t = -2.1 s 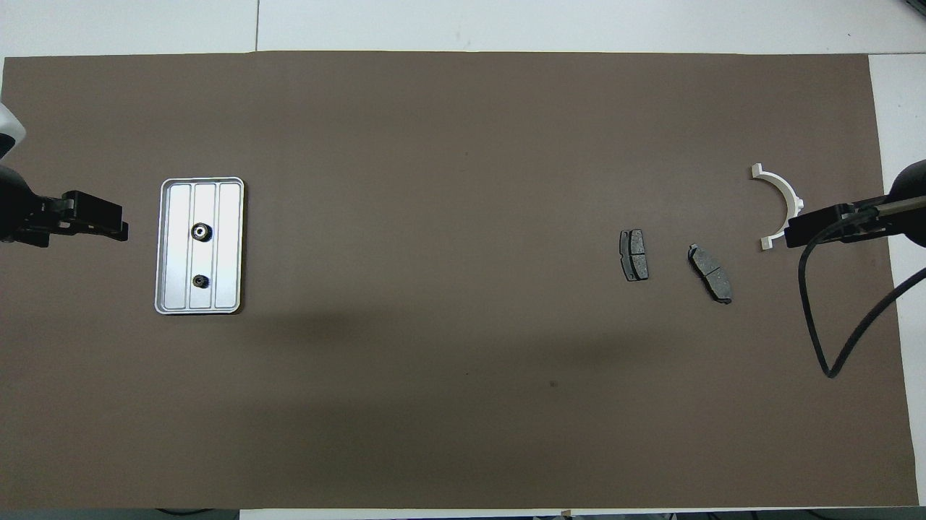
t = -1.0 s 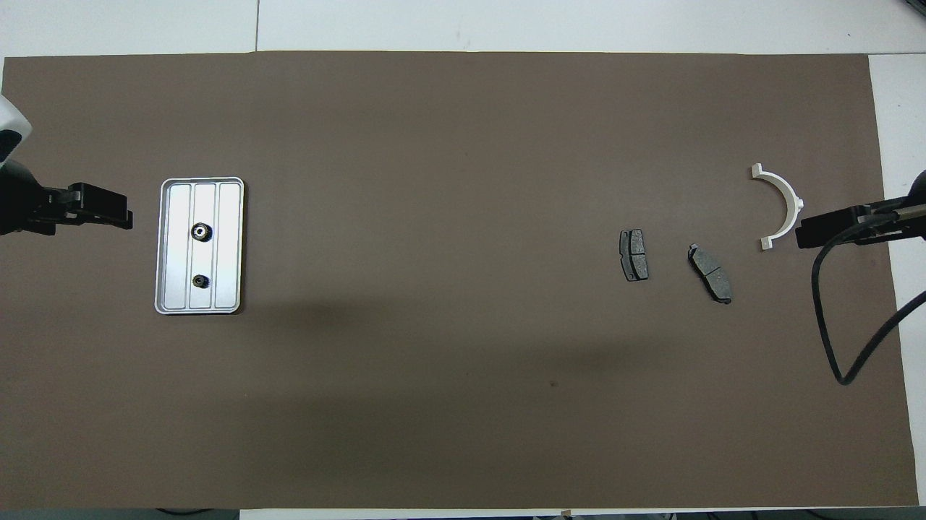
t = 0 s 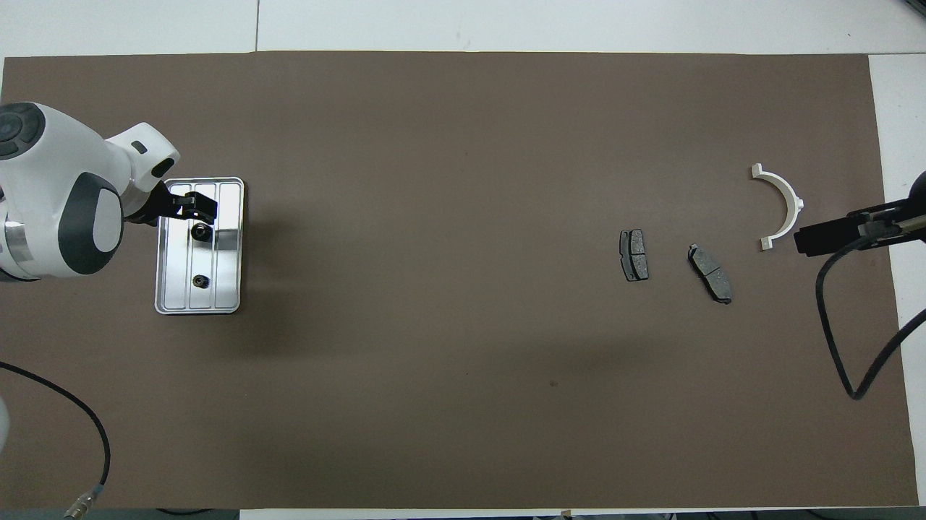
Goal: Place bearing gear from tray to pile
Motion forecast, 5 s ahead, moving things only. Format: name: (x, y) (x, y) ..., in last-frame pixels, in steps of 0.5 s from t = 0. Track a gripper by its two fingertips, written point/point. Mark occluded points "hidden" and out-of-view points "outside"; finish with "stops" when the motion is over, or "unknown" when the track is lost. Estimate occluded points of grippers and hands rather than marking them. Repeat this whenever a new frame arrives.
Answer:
robot's left gripper: (205, 217)/(152, 219) (206, 225)/(166, 229) (213, 225)/(178, 231) (213, 227)/(181, 232) (210, 228)/(192, 231) (326, 206)/(308, 215) (439, 252)/(422, 260) (431, 259)/(414, 268) (408, 243)/(365, 263) (239, 255)/(185, 262) (207, 254)/(161, 258)
robot's right gripper: (887, 222)/(804, 241) (885, 223)/(801, 242) (882, 223)/(798, 243) (882, 225)/(800, 244) (884, 232)/(801, 250) (883, 233)/(801, 252) (881, 235)/(798, 252) (747, 255)/(673, 257) (644, 264)/(581, 254) (556, 272)/(502, 252) (473, 267)/(428, 238)

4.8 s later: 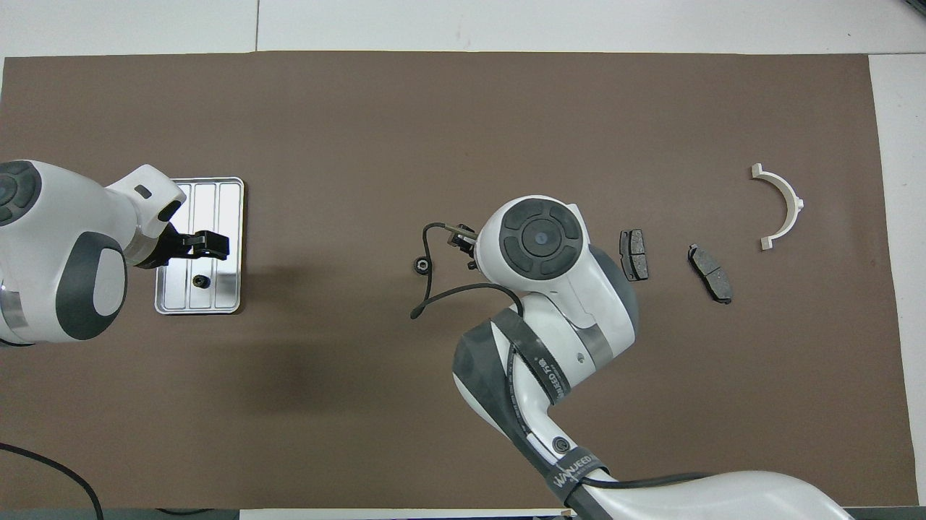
robot's left gripper: (217, 250)/(166, 255) (208, 263)/(165, 268) (218, 274)/(177, 280) (219, 275)/(179, 282) (218, 277)/(182, 284) (210, 278)/(194, 281) (199, 270)/(186, 273) (176, 256)/(161, 260) (284, 251)/(269, 257) (432, 257)/(420, 263) (441, 253)/(430, 259)
robot's right gripper: (509, 268)/(460, 241) (457, 261)/(414, 233) (447, 264)/(405, 239) (439, 275)/(395, 254) (442, 270)/(396, 257) (435, 264)/(408, 258) (436, 260)/(418, 256) (468, 241)/(450, 236) (606, 185)/(582, 186) (734, 150)/(712, 157) (708, 157)/(690, 164)

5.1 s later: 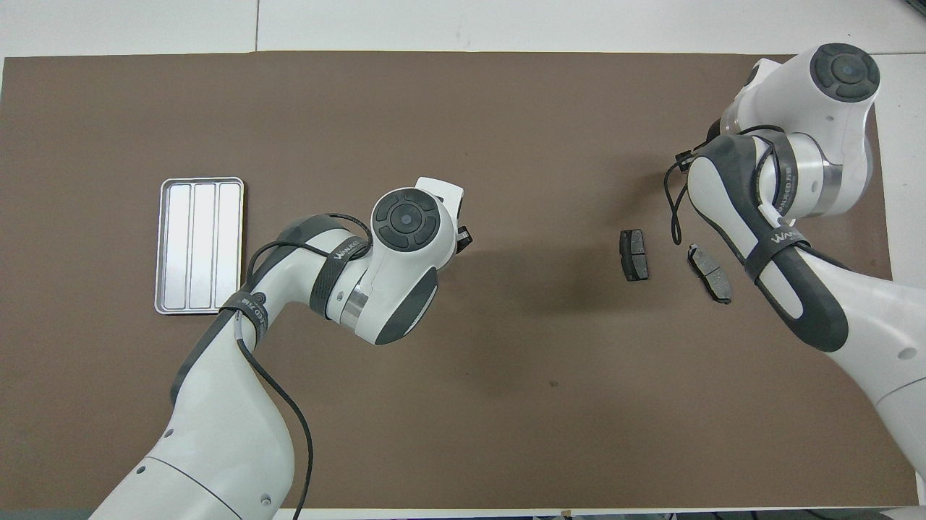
robot's left gripper: (441, 255)/(429, 261) (433, 252)/(411, 264) (229, 215)/(166, 237) (143, 239)/(73, 260) (137, 242)/(68, 262) (133, 239)/(60, 259) (124, 246)/(48, 265) (123, 249)/(45, 267) stops
robot's right gripper: (704, 159)/(686, 165) (698, 161)/(680, 168) (702, 160)/(668, 172) (645, 182)/(590, 189) (514, 244)/(456, 239) (453, 261)/(403, 251) (454, 251)/(405, 238) (466, 255)/(420, 238) (454, 266)/(412, 251) (447, 263)/(424, 255) (442, 261)/(430, 257)

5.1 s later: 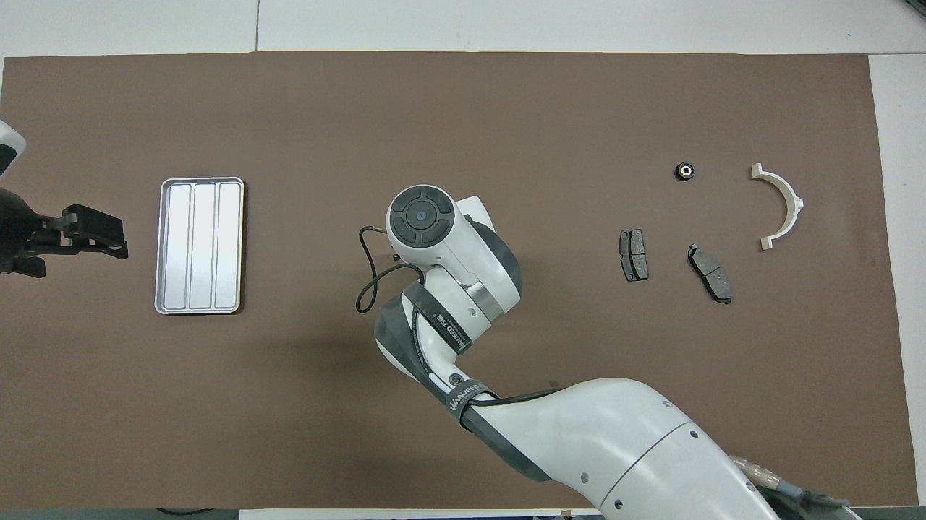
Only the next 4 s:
robot's right gripper: (445, 260)/(434, 255) (562, 182)/(548, 182) (622, 169)/(610, 171) (624, 167)/(613, 170) (643, 162)/(605, 172) (675, 151)/(627, 161) (737, 152)/(678, 164) (839, 198)/(761, 213) (896, 259)/(811, 270)

